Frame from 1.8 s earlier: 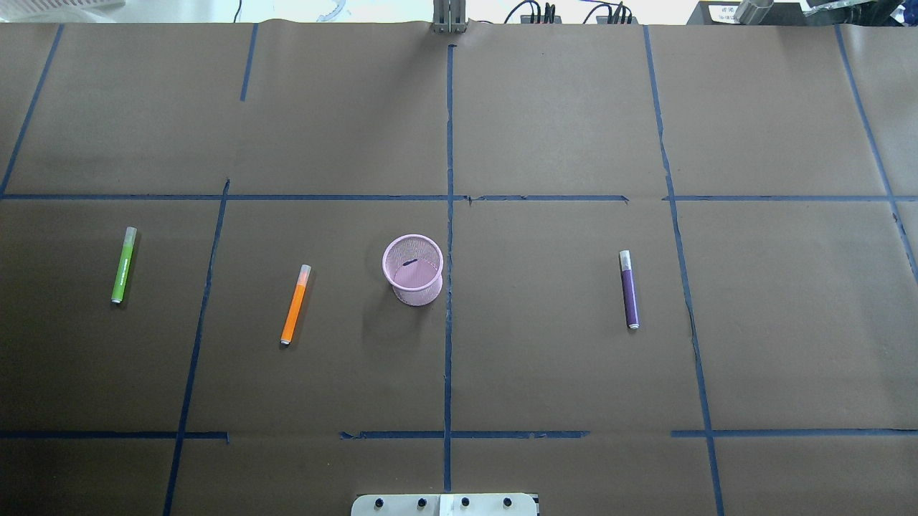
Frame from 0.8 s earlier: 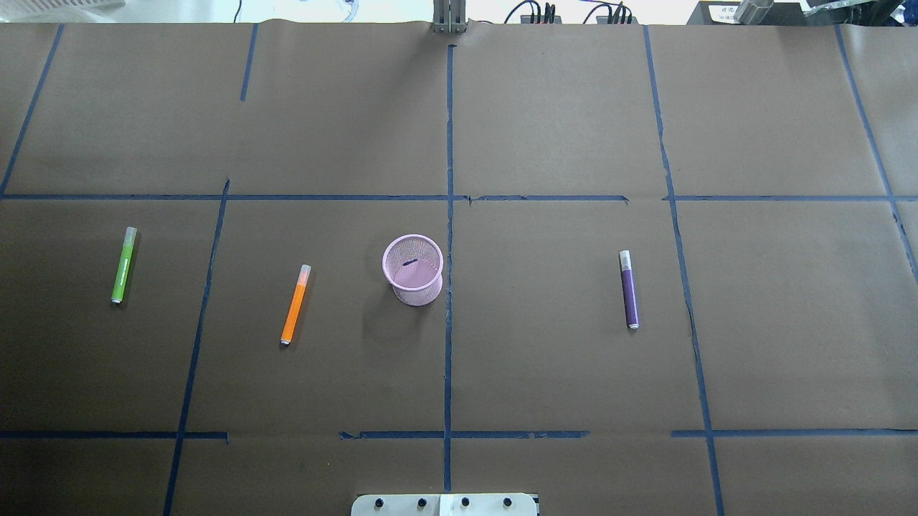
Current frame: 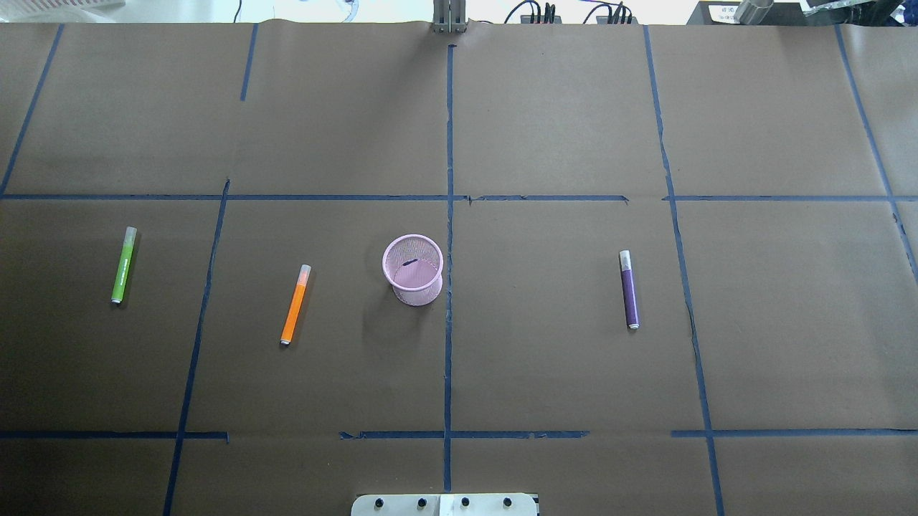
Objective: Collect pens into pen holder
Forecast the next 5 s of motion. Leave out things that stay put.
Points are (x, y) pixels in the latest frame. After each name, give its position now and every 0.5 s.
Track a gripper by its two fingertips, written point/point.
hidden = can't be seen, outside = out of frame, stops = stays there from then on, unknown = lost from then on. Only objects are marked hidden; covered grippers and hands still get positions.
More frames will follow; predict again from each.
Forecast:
green pen: (123, 265) (123, 265) (123, 265) (123, 265) (123, 265) (123, 265) (123, 265) (122, 265) (131, 252) (184, 227) (267, 199)
robot's left gripper: outside outside outside outside (57, 243)/(102, 247) (80, 233)/(124, 236) (100, 254)/(143, 255) (110, 261)/(128, 262) (124, 252)/(133, 252) (175, 211)/(183, 213) (274, 195)/(282, 200)

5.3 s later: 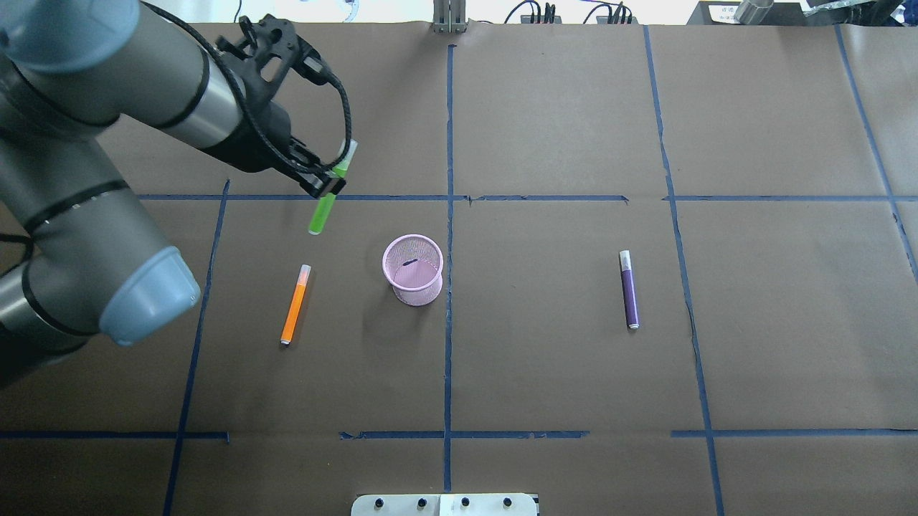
green pen: (333, 188) (396, 193) (416, 216) (418, 245) (421, 267) stops
robot's left gripper: (333, 181)/(341, 188) (397, 186)/(404, 194) (416, 200)/(424, 208) (419, 232)/(427, 241) (406, 225)/(437, 259) (383, 209)/(424, 252) (305, 185)/(348, 223) (226, 187)/(268, 221) (197, 200)/(241, 230) stops

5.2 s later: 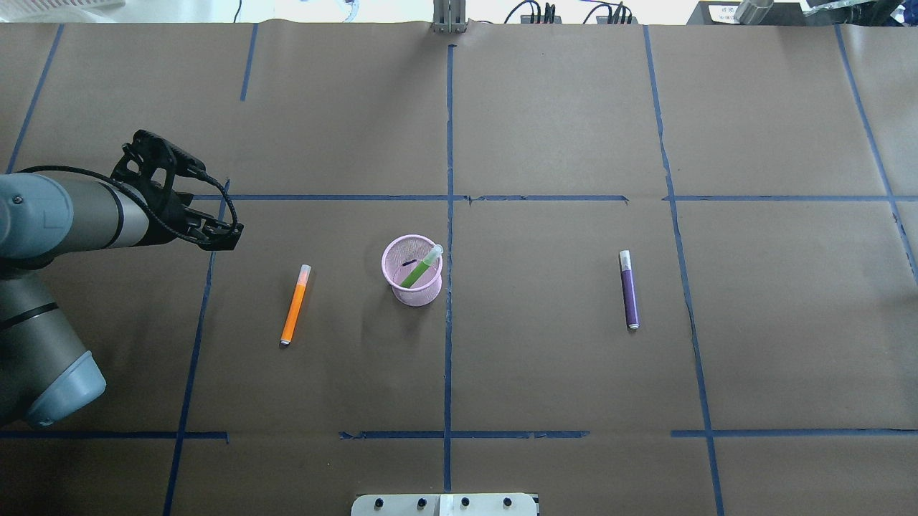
yellow pen: hidden hidden hidden (809, 172) (681, 146) (577, 174) (492, 211) (454, 230) (432, 236) (416, 239) hidden
robot's left gripper: (193, 201)/(239, 229) (193, 200)/(239, 229) (196, 210)/(241, 237) (199, 204)/(244, 231) (215, 197)/(260, 224) (237, 193)/(287, 218) (239, 199)/(290, 223) stops
robot's right gripper: outside outside (913, 219)/outside (800, 158)/(809, 156) (675, 133)/(685, 133) (574, 158)/(585, 158) (485, 204)/(497, 204) (450, 218)/(462, 218) (432, 223)/(444, 222) (408, 226)/(421, 225) (385, 227)/(425, 224)

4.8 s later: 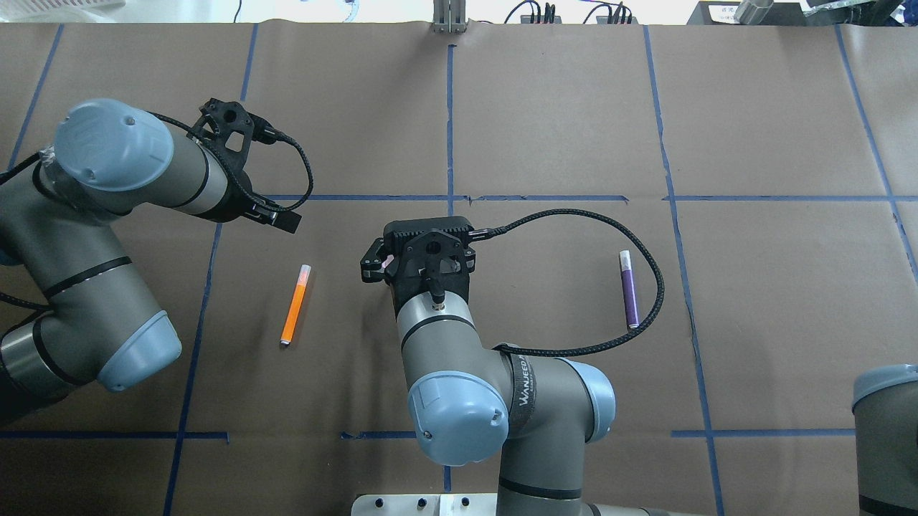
orange pen: (296, 304) (296, 304) (296, 304) (296, 304) (296, 304) (296, 304) (294, 303) (295, 291) (320, 257) (359, 224) (390, 211)
robot's left gripper: (240, 200)/(291, 222) (247, 213)/(297, 235) (262, 249)/(310, 269) (262, 279)/(311, 297) (269, 277)/(316, 295) (272, 278)/(316, 294) (290, 286)/(304, 291) (299, 277)/(308, 280) (323, 238)/(333, 241) (361, 201)/(371, 204) (393, 191)/(402, 195)
robot's right gripper: (395, 227)/(421, 225) (370, 217)/(431, 214) (423, 206)/(487, 207) (505, 189)/(568, 195) (534, 192)/(596, 199) (536, 194)/(598, 201) (534, 194)/(597, 201) stops

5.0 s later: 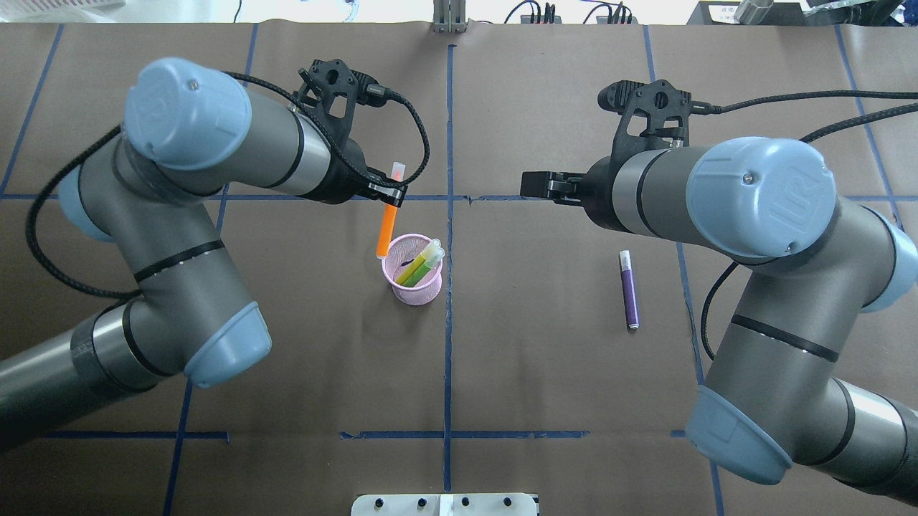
orange pen: (390, 211) (408, 220) (420, 228) (416, 249) (414, 258) stops
robot's left gripper: (393, 191)/(402, 195) (422, 203)/(432, 207) (420, 209)/(430, 214) (407, 217)/(422, 224) (377, 204)/(426, 228) (310, 164)/(361, 178) (216, 173)/(266, 179) (162, 185)/(213, 188) stops
robot's right gripper: (532, 188)/(595, 195) (533, 187)/(596, 195) (534, 187)/(597, 195) (537, 189)/(600, 197) (550, 197)/(612, 205) (624, 204)/(683, 216) (629, 220)/(687, 225) (608, 234)/(659, 233) (610, 254)/(655, 254) (612, 277)/(645, 276) (611, 284)/(643, 283)

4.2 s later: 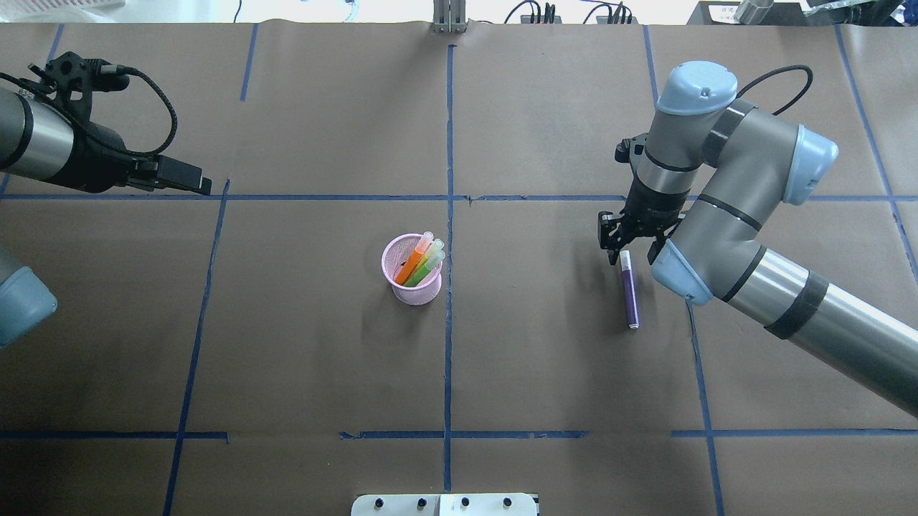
purple pen: (628, 290) (628, 290) (627, 291) (613, 283) (572, 257) (531, 232) (484, 221) (438, 218) (411, 226) (403, 251) (400, 258)
robot's right gripper: (610, 262)/(651, 261) (611, 280)/(644, 280) (615, 285)/(638, 284) (618, 282)/(627, 281) (589, 244)/(599, 243) (534, 223)/(544, 220) (474, 220)/(484, 218) (433, 217)/(443, 215) (406, 226)/(416, 224) (402, 243)/(431, 234) (406, 241)/(463, 225)

